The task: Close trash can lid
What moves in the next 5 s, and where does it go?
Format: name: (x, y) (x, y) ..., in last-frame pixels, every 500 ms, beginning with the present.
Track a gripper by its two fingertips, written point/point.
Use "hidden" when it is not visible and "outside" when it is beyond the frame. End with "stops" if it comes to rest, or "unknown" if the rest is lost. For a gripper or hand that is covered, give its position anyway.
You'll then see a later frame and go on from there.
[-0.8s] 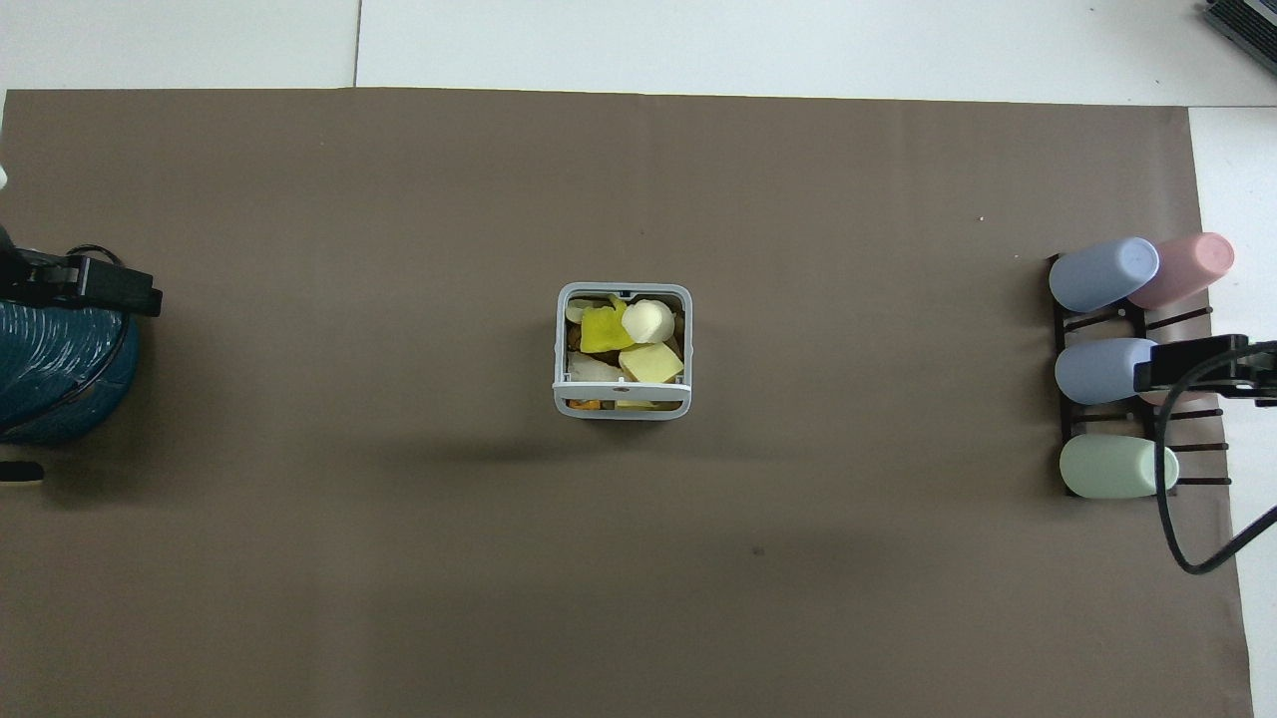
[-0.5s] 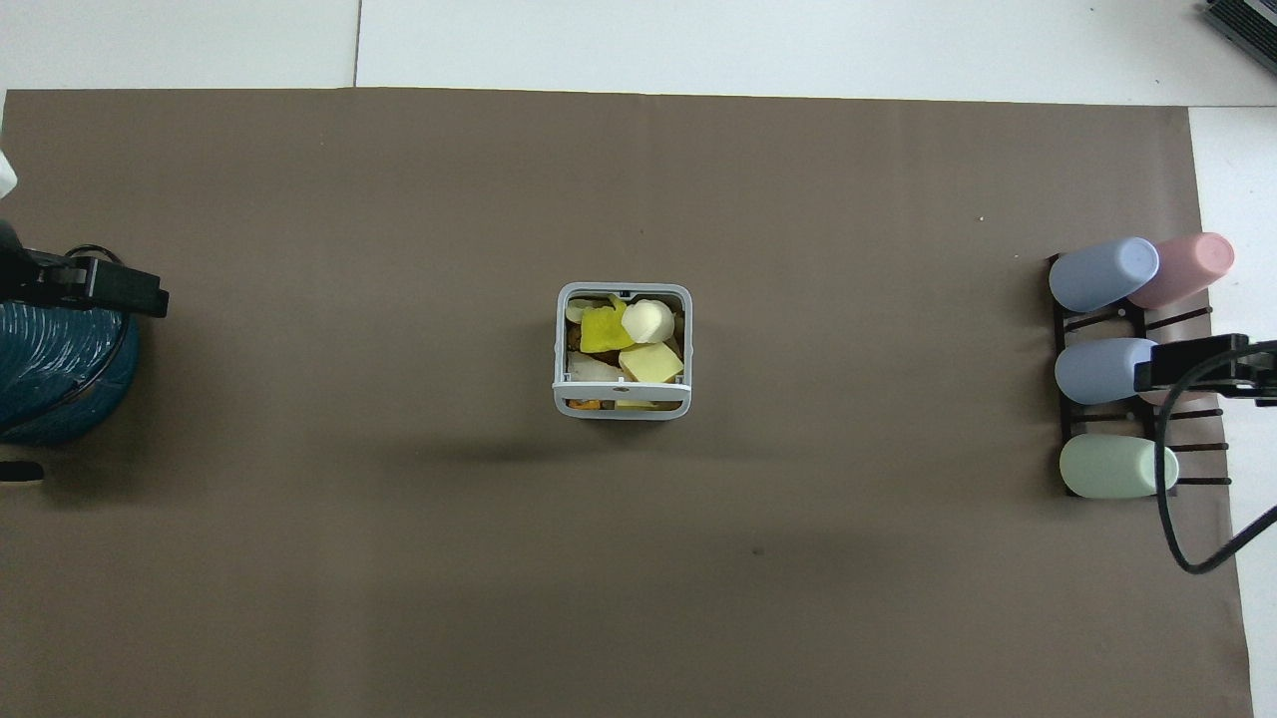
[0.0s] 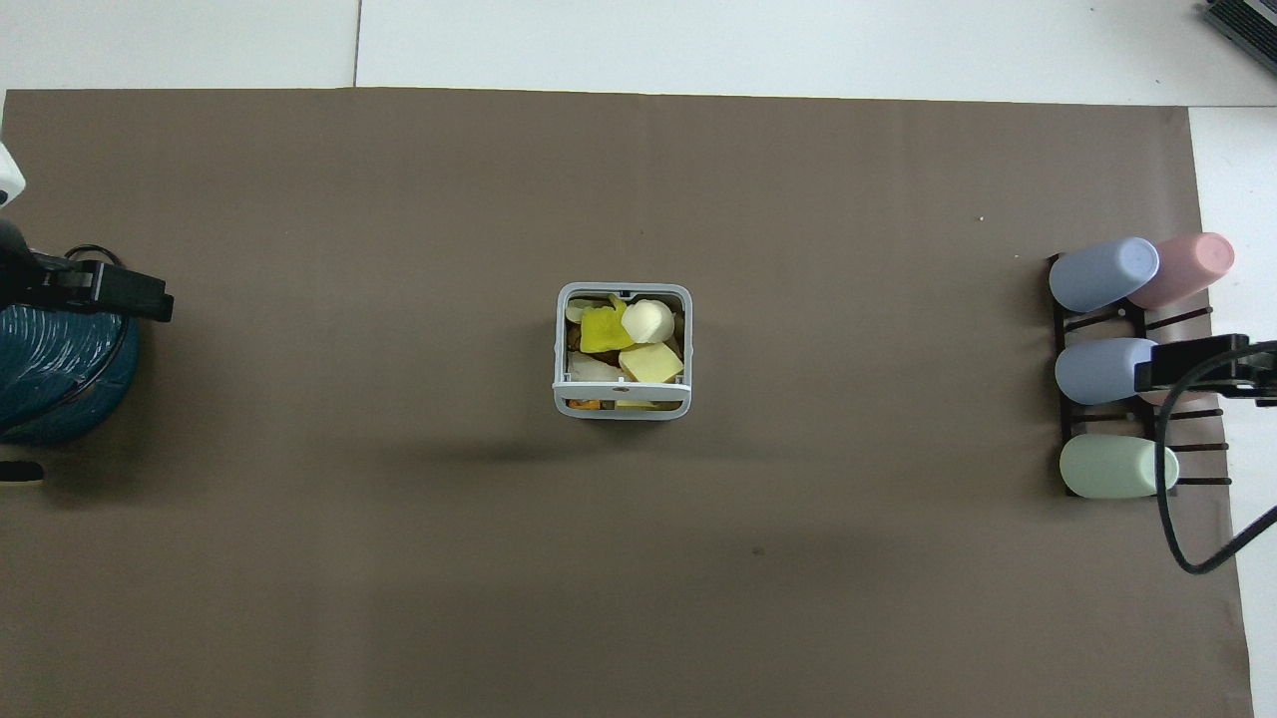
white trash can lid: (623, 391) (623, 391) (623, 391) (623, 391) (623, 381) (623, 357) stops
robot's left gripper: (158, 308)/(50, 300) (236, 307)/(131, 289) (452, 367)/(353, 349) (606, 422)/(544, 413) (618, 389)/(617, 388) (608, 302)/(607, 302) (602, 283)/(602, 283) (617, 280)/(614, 280) (633, 291)/(631, 291) (614, 330)/(605, 329) (500, 302)/(452, 305)
robot's right gripper: (1249, 392)/(1134, 379) (1222, 370)/(1109, 358) (1205, 365)/(1094, 355) stops

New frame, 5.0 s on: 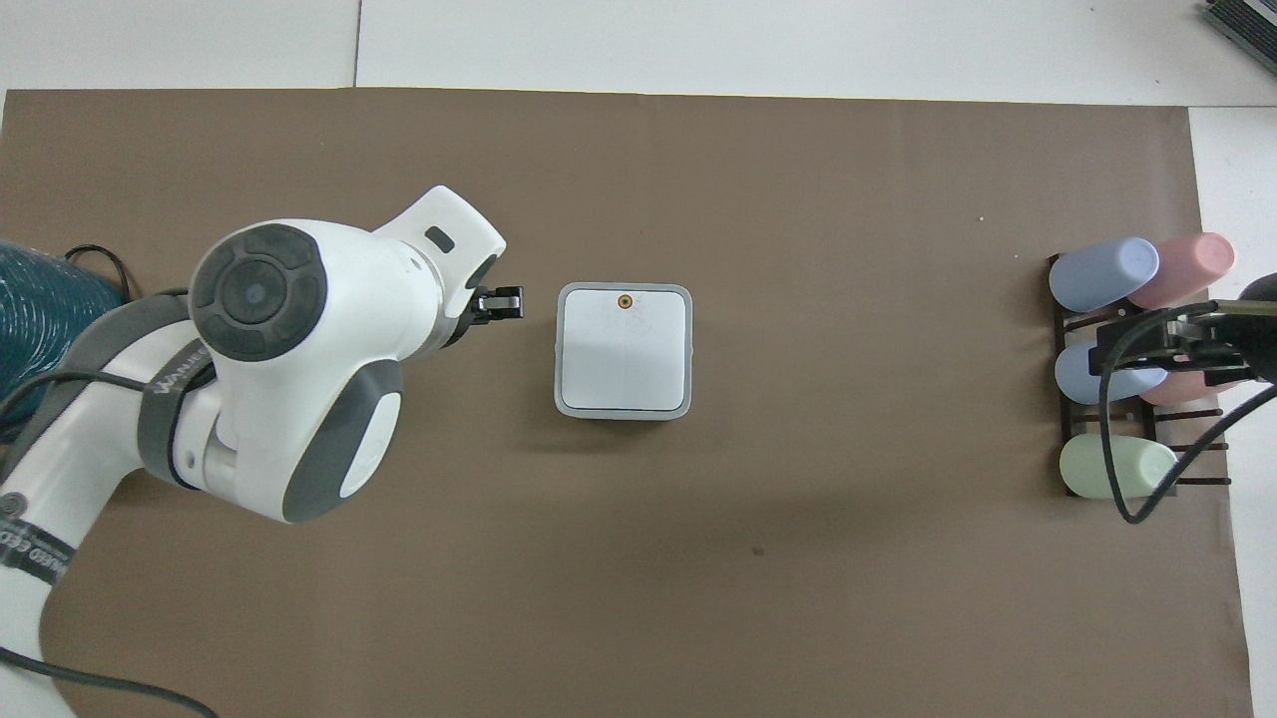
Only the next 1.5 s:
robot's left gripper: (500, 302)/(452, 305) (328, 255)/(234, 259) (149, 256)/(34, 250) (134, 319)/(19, 314)

